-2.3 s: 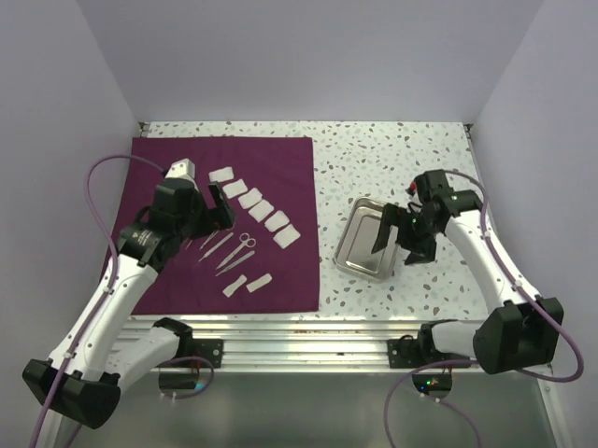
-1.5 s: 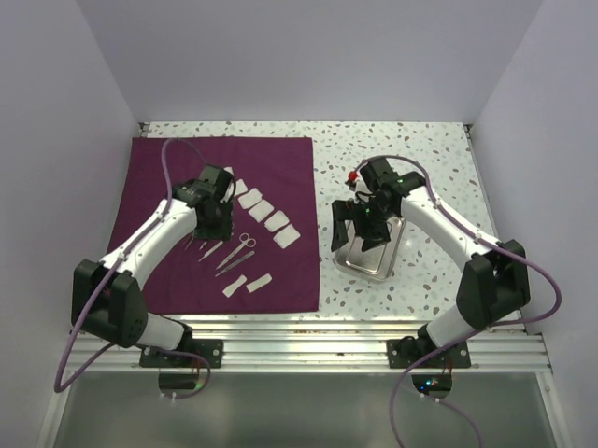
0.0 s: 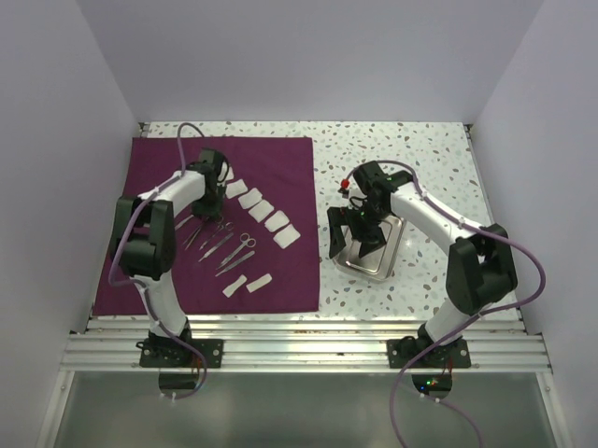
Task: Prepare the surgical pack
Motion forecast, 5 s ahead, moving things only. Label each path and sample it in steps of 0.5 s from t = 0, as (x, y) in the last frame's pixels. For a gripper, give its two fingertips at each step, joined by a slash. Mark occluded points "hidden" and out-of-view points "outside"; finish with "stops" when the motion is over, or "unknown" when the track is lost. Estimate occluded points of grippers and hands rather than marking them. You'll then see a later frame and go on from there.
long steel tweezers: (195, 234) (198, 235) (207, 225) (242, 222) (282, 235) (289, 235) (342, 235) (381, 246) (385, 255) stops
robot's left gripper: (204, 218)/(212, 219) (206, 219)/(208, 219) (207, 218)/(207, 218) (252, 197)/(252, 197) (283, 213)/(283, 213) (285, 208)/(287, 207) (218, 182)/(236, 177) (183, 209)/(204, 208) (173, 221)/(193, 221) (172, 223)/(188, 224) (175, 225)/(185, 225)
robot's right gripper: (331, 256)/(359, 255) (331, 256)/(358, 255) (328, 254)/(356, 255) (293, 225)/(309, 230) (276, 220)/(285, 225) (279, 226)/(279, 226) (334, 226)/(334, 226) (380, 247)/(382, 247) (385, 246)/(392, 247) (376, 225)/(389, 228) (373, 220)/(386, 224)

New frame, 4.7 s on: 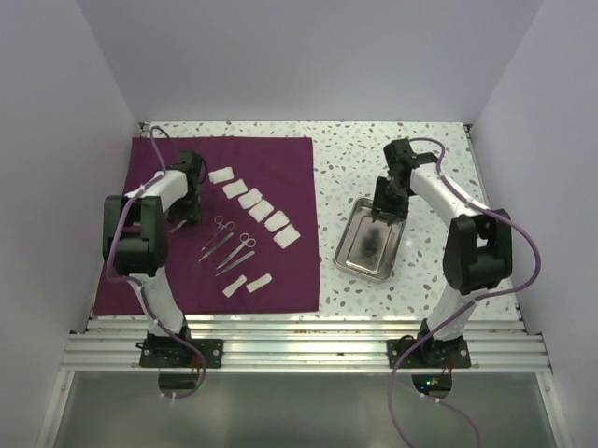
short steel tweezers: (183, 222) (191, 219) (206, 214) (233, 217) (275, 231) (294, 232) (344, 238) (379, 244) (377, 250) stops
robot's left gripper: (175, 224)/(187, 225) (178, 225)/(184, 225) (186, 224)/(186, 224) (240, 228)/(240, 228) (280, 239)/(280, 239) (288, 235)/(290, 235) (225, 214)/(243, 211) (212, 225)/(224, 225) (210, 242)/(217, 243) (225, 255)/(232, 255) (229, 257)/(236, 258)
robot's right gripper: (374, 221)/(388, 224) (372, 221)/(385, 224) (365, 222)/(378, 225) (293, 218)/(303, 222) (281, 215)/(290, 220) (283, 225)/(283, 225) (364, 227)/(364, 227) (376, 240)/(382, 241) (371, 236)/(383, 239) (362, 238)/(374, 240) (363, 240)/(375, 241)

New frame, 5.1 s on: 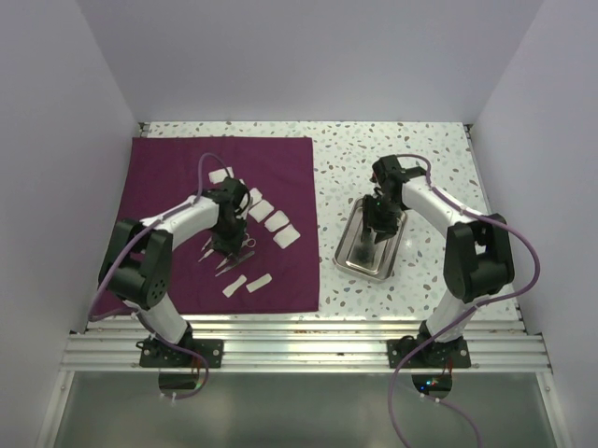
steel surgical scissors: (237, 249) (237, 249) (238, 246) (238, 237) (250, 231) (263, 231) (278, 229) (339, 226) (371, 243) (364, 251) (364, 251)
robot's left gripper: (229, 255)/(237, 256) (230, 250)/(237, 252) (234, 252)/(237, 252) (237, 243)/(237, 244) (252, 232)/(252, 232) (264, 232)/(264, 232) (265, 232)/(266, 232) (213, 216)/(227, 217) (209, 229)/(217, 230) (209, 239)/(216, 240) (209, 243)/(212, 243)
robot's right gripper: (363, 240)/(375, 241) (362, 240)/(374, 242) (362, 240)/(374, 241) (361, 240)/(373, 241) (309, 217)/(325, 226) (269, 204)/(282, 214) (266, 221)/(266, 222) (352, 216)/(352, 216) (370, 231)/(376, 234) (366, 230)/(375, 234) (365, 230)/(374, 233)

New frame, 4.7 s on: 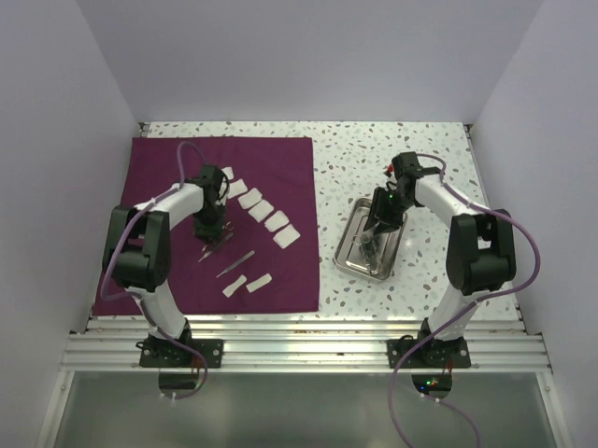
ring-handled hemostat clamp: (219, 231) (215, 231) (214, 218) (251, 220) (289, 223) (347, 215) (372, 239) (370, 244) stops
robot's left gripper: (209, 241)/(215, 242) (210, 242)/(210, 242) (212, 231)/(212, 231) (239, 232)/(239, 232) (249, 234)/(256, 233) (216, 234)/(233, 236) (207, 243)/(224, 247) (209, 245)/(223, 249) (219, 249)/(222, 249) (221, 248)/(221, 248) (224, 242)/(224, 242)
robot's right gripper: (365, 230)/(374, 233) (365, 229)/(374, 232) (314, 221)/(325, 226) (252, 208)/(267, 219) (255, 222)/(256, 222) (360, 211)/(361, 211) (368, 227)/(381, 230) (366, 229)/(378, 233) (361, 232)/(373, 235) (338, 234)/(350, 236) (301, 221)/(312, 226)

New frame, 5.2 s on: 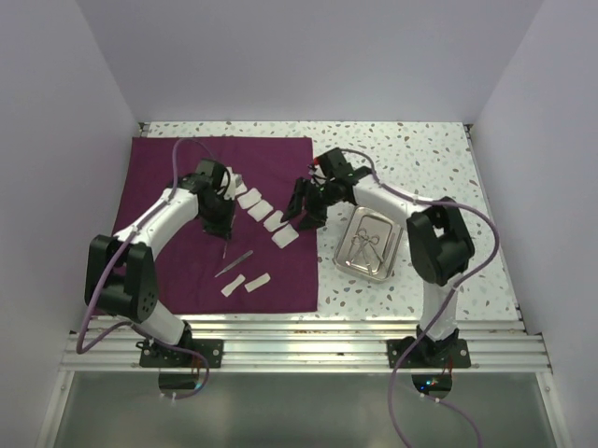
bright steel scalpel handle: (226, 241) (243, 240) (279, 239) (322, 243) (365, 246) (367, 251) stops
robot's left gripper: (231, 238)/(231, 238) (247, 238)/(247, 238) (254, 237)/(258, 237) (234, 246)/(243, 248) (236, 257)/(242, 259) (235, 260)/(242, 263) (240, 262)/(240, 262) (241, 257)/(241, 257) (241, 257)/(243, 258) (243, 249)/(245, 250) (243, 249)/(248, 251)
robot's right gripper: (281, 221)/(295, 229) (250, 220)/(263, 228) (252, 232)/(253, 233) (345, 213)/(347, 213) (371, 234)/(381, 237) (368, 235)/(381, 238) (366, 235)/(379, 237) (364, 234)/(376, 237) stops

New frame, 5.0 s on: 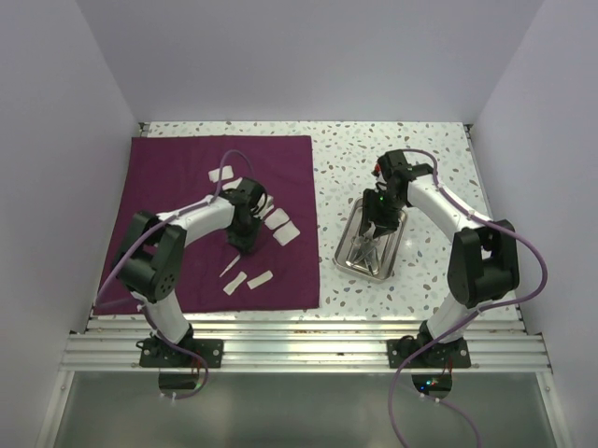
grey steel scalpel handle: (236, 259) (237, 261) (237, 260) (253, 248) (283, 221) (297, 237) stops
robot's left gripper: (243, 249)/(248, 251) (246, 250)/(248, 251) (246, 249)/(247, 249) (260, 233)/(261, 233) (284, 202)/(284, 202) (295, 196)/(295, 196) (283, 221)/(290, 221) (294, 245)/(299, 247) (286, 245)/(292, 247) stops
robot's right gripper: (361, 234)/(373, 236) (359, 234)/(371, 236) (349, 232)/(361, 233) (315, 223)/(327, 231) (292, 220)/(307, 228) (287, 220)/(295, 224) (317, 220)/(334, 223) (366, 221)/(383, 227) (365, 223)/(381, 229) stops

